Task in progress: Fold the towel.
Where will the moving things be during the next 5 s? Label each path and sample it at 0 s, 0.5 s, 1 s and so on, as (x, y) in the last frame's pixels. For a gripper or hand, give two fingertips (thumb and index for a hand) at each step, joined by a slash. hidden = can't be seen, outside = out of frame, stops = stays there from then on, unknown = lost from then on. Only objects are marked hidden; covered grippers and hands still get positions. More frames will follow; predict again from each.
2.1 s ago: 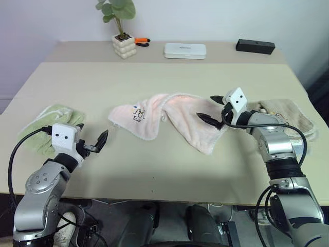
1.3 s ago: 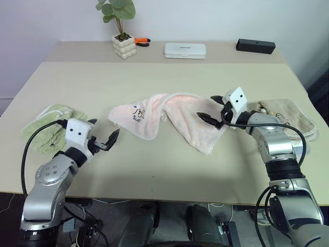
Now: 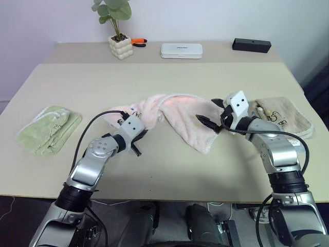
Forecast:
pink towel: (166, 119) (164, 120) (157, 99) (148, 72) (151, 120) (151, 129) (147, 126) (144, 126) (146, 126) (160, 124) (174, 121)
left gripper: (146, 129)/(148, 130) (114, 122)/(117, 125) (94, 97)/(98, 99) (71, 66)/(77, 68) (76, 121)/(80, 122) (82, 137)/(85, 139) (88, 123)/(93, 125) (104, 123)/(113, 129) (135, 134)/(145, 143) (139, 135)/(149, 143) (144, 135)/(153, 144)
right gripper: (211, 100)/(195, 115) (222, 104)/(210, 114) (223, 82)/(215, 89) (225, 54)/(221, 57) (226, 110)/(223, 114) (222, 112)/(220, 117) (213, 103)/(209, 108) (219, 110)/(209, 119) (226, 118)/(213, 123) (233, 110)/(227, 115) (240, 102)/(242, 107)

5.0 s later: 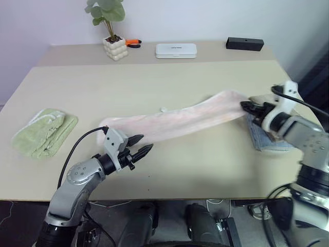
pink towel: (174, 121) (170, 124) (164, 126) (157, 128) (157, 128) (152, 127) (146, 125) (149, 125) (149, 127) (150, 127) (152, 128)
left gripper: (144, 135)/(153, 144) (141, 134)/(151, 142) (137, 133)/(147, 140) (132, 132)/(143, 138) (110, 136)/(121, 137) (105, 126)/(108, 128) (113, 122)/(117, 123) (154, 123)/(160, 126) (148, 119)/(162, 130) (125, 112)/(133, 115) (128, 120)/(136, 122)
right gripper: (240, 102)/(242, 107) (223, 109)/(224, 112) (201, 118)/(201, 121) (179, 127)/(178, 129) (177, 109)/(170, 124) (167, 113)/(159, 137) (172, 117)/(165, 140) (181, 118)/(172, 139) (180, 115)/(173, 132) (168, 108)/(166, 111) (167, 117)/(162, 127)
human hand: outside outside outside outside outside outside outside (296, 78)/(290, 77) (289, 77)/(285, 75) (289, 73)/(285, 72) (294, 65)/(289, 67)

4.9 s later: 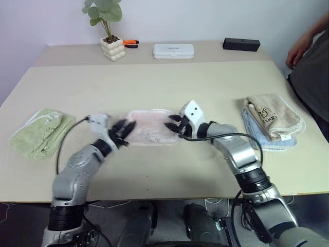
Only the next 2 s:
pink towel: (152, 128) (152, 128) (97, 103) (42, 79) (33, 122)
left gripper: (127, 119)/(136, 121) (133, 125)/(136, 126) (81, 103)/(84, 103) (29, 82)/(31, 81) (5, 136)/(5, 139)
right gripper: (168, 116)/(163, 123) (163, 118)/(156, 143) (162, 119)/(156, 145) (161, 121)/(155, 147) (160, 121)/(155, 147)
human hand: (294, 65)/(289, 67) outside outside (289, 68)/(285, 70) (288, 75)/(283, 74)

